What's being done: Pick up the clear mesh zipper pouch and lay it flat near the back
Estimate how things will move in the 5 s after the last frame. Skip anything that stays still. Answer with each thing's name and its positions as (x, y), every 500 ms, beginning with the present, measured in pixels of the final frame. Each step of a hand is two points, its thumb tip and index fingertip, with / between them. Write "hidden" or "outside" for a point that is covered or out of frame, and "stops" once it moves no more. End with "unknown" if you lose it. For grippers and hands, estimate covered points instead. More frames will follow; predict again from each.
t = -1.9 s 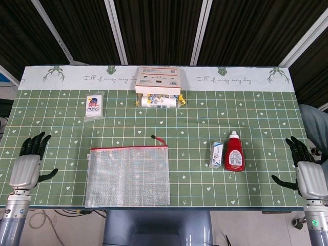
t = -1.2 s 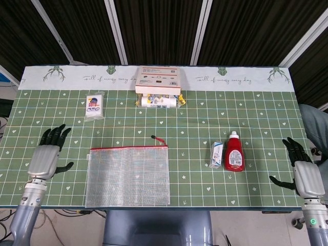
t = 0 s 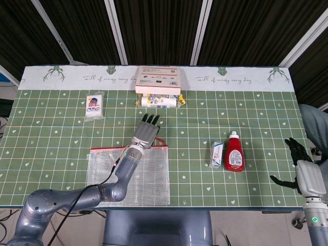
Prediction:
clear mesh pouch with red zipper: (128, 176) (128, 176) (128, 176) (128, 176) (128, 175) (139, 167) (154, 159) (159, 158) (163, 153) stops
left robot hand: (152, 138)/(159, 130) (155, 138)/(162, 132) (156, 137)/(162, 133) (156, 137)/(160, 134) (161, 134)/(163, 131) (172, 128)/(175, 125) (187, 125)/(189, 121) (191, 125)/(193, 122) stops
right robot hand: (271, 176)/(285, 139) (271, 176)/(285, 139) (271, 176)/(286, 139) (271, 176)/(286, 139) (270, 176)/(284, 139) (258, 176)/(273, 138) (227, 160)/(234, 130) (197, 153)/(202, 134) (188, 146)/(192, 132) (192, 140)/(196, 127) (191, 139)/(195, 129)

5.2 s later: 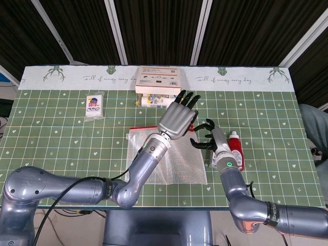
clear mesh pouch with red zipper: (165, 155) (165, 155) (164, 155) (164, 155) (164, 154) (169, 153) (170, 147) (169, 138) (169, 131) (171, 128) (169, 127)
left robot hand: (190, 125)/(193, 122) (190, 125)/(192, 122) (189, 124)/(191, 121) (187, 124)/(190, 121) (182, 124)/(184, 121) (170, 121)/(172, 118) (159, 119)/(161, 116) (138, 117)/(140, 114) (113, 116)/(115, 113) (104, 120)/(107, 111) (101, 130)/(106, 106)
right robot hand: (191, 138)/(194, 130) (190, 137)/(194, 130) (190, 135)/(193, 131) (191, 134)/(193, 131) (190, 131)/(192, 129) (190, 127)/(191, 125) (194, 121)/(195, 119) (204, 116)/(206, 113) (214, 114)/(217, 111) (214, 116)/(223, 106) (210, 126)/(231, 100)

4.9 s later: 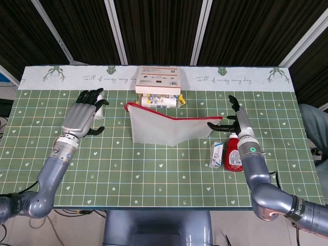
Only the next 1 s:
clear mesh pouch with red zipper: (170, 128) (165, 123) (165, 123)
left robot hand: (104, 128)/(109, 104) (92, 139)/(94, 113) (56, 165)/(54, 135)
right robot hand: (208, 123)/(229, 99) (220, 136)/(239, 105) (244, 160)/(256, 121)

